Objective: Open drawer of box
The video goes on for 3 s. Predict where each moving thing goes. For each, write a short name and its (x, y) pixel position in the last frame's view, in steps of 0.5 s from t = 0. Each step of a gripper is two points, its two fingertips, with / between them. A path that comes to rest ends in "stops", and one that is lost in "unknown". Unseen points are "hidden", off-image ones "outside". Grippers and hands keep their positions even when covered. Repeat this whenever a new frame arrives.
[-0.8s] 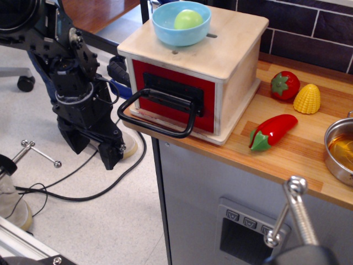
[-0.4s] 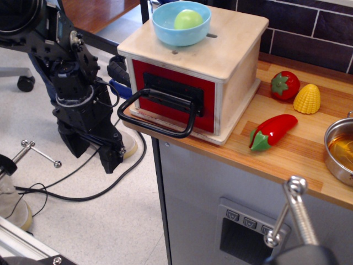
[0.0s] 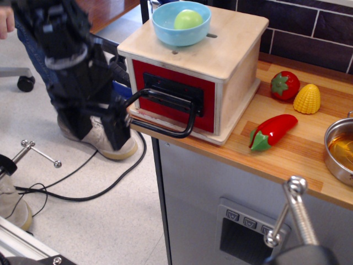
red-fronted wooden drawer with black handle: (186, 82) (186, 82) (186, 82) (184, 85) (177, 94) (165, 112) (153, 130)
black robot gripper: (81, 138)/(117, 149) (109, 105)/(149, 114) (126, 99)/(166, 108) (129, 120)/(166, 132) (125, 137)/(162, 150) (108, 160)/(146, 174) (90, 183)/(129, 199)

